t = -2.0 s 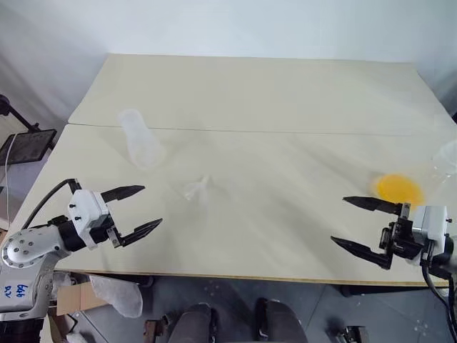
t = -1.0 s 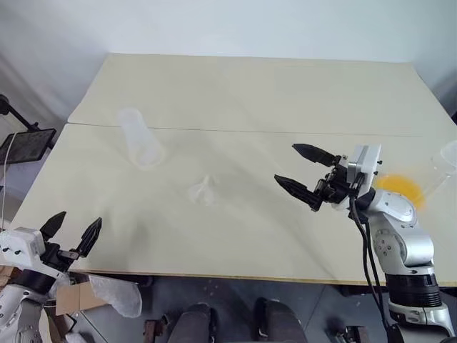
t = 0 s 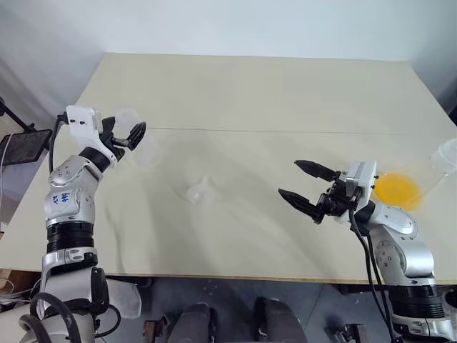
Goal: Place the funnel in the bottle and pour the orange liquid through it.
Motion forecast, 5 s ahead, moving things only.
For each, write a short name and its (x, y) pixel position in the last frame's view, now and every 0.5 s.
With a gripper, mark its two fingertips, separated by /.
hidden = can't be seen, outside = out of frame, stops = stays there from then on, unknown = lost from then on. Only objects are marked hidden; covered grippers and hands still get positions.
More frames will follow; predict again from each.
frosted plastic bottle: (139, 139) (159, 127) (272, 174) (273, 178) stops
clear plastic funnel: (199, 191) (203, 191) (201, 191) (205, 191) (202, 191) (203, 191) (204, 191) (198, 190) (201, 186) (213, 167) (258, 143)
clear conical flask: (416, 177) (424, 182) (421, 179) (425, 181) (420, 178) (419, 179) (425, 182) (419, 179) (423, 181) stops
left gripper: (114, 117)/(145, 121) (146, 108)/(166, 116) (280, 151)/(287, 171) (284, 154)/(289, 179) (256, 131)/(264, 164) (148, 139)/(169, 168) (106, 207)/(132, 227) (171, 181)/(189, 197) (194, 178)/(200, 184) (207, 159)/(211, 161) (253, 137)/(256, 140)
right gripper: (294, 161)/(278, 189) (305, 164)/(286, 190) (356, 191)/(327, 214) (359, 188)/(328, 211) (354, 184)/(325, 208) (322, 182)/(306, 217) (295, 187)/(289, 228) (308, 193)/(299, 229) (320, 197)/(304, 230) (331, 204)/(310, 234) (334, 205)/(310, 234)

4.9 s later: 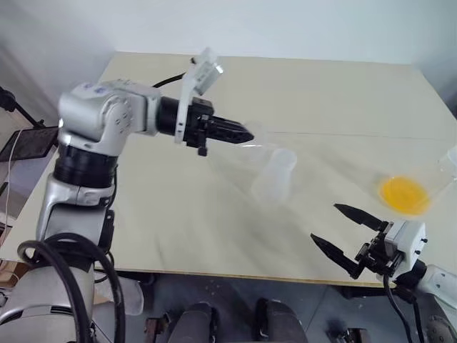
clear plastic funnel: (256, 141) (268, 149) (284, 150) (291, 152) (290, 152) stops
clear conical flask: (423, 181) (423, 181) (423, 181) (425, 182) (423, 181) (417, 178) (421, 180) (422, 180) (422, 180) (421, 179) (402, 168)
left gripper: (251, 135)/(254, 138) (262, 144)/(264, 146) (278, 144)/(280, 147) (243, 140)/(245, 160) (212, 155)/(216, 186) (214, 159)/(220, 191) (217, 161)/(223, 195) (217, 160)/(225, 194) stops
right gripper: (333, 204)/(311, 234) (334, 207)/(308, 234) (332, 207)/(306, 234) (367, 208)/(332, 229) (427, 215)/(387, 225) (452, 204)/(426, 207) (456, 166)/(440, 164) (456, 155)/(443, 153) (456, 153)/(437, 152) (456, 151)/(432, 149) (431, 141)/(406, 146)

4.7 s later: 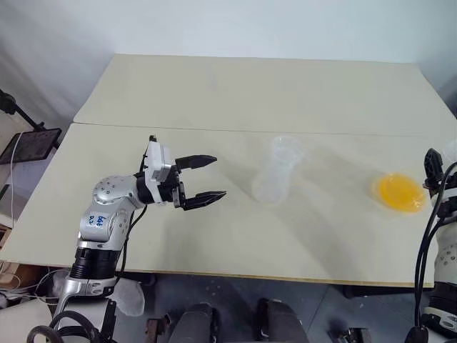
clear conical flask: (420, 177) (390, 162) (361, 146) (339, 131) (349, 121) (354, 113) (352, 111) (350, 109) (351, 104) (354, 100) (356, 97)
left gripper: (217, 159)/(226, 192) (218, 160)/(228, 193) (218, 161)/(230, 193) (219, 162)/(232, 194) (224, 163)/(237, 194) (227, 163)/(240, 194) (227, 162)/(241, 193) stops
right gripper: (456, 150)/(431, 148) (413, 134)/(388, 144) (369, 118)/(346, 140) (332, 106)/(311, 137) (324, 106)/(308, 136) (319, 105)/(306, 135) (314, 106)/(304, 136) (309, 107)/(302, 136) (308, 105)/(302, 134) (309, 103)/(304, 132) (310, 102)/(304, 131)

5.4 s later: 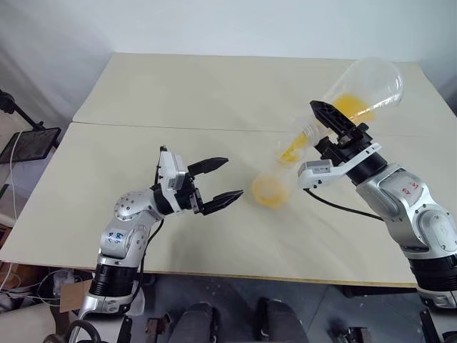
clear conical flask: (356, 96) (356, 95) (358, 94) (362, 90) (364, 86) (368, 81) (373, 76) (369, 78) (382, 100) (413, 141) (431, 180)
right gripper: (310, 101)/(305, 131) (309, 104)/(306, 131) (311, 102)/(307, 130) (313, 100)/(309, 128) (313, 97)/(310, 125) (316, 95)/(313, 122) (318, 89)/(315, 117) (318, 89)/(313, 118) (361, 95)/(337, 115) (435, 118)/(399, 123) (456, 159)/(456, 160)

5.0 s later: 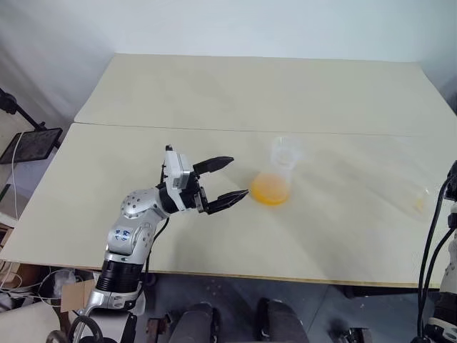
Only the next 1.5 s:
clear conical flask: (431, 180) (447, 195) (451, 202) (452, 204)
left gripper: (234, 159)/(249, 191) (232, 159)/(246, 191) (216, 162)/(229, 192) (197, 166)/(211, 196)
right gripper: (456, 159)/(456, 160) (456, 169)/(456, 172) (438, 152)/(423, 164) (409, 127)/(372, 149)

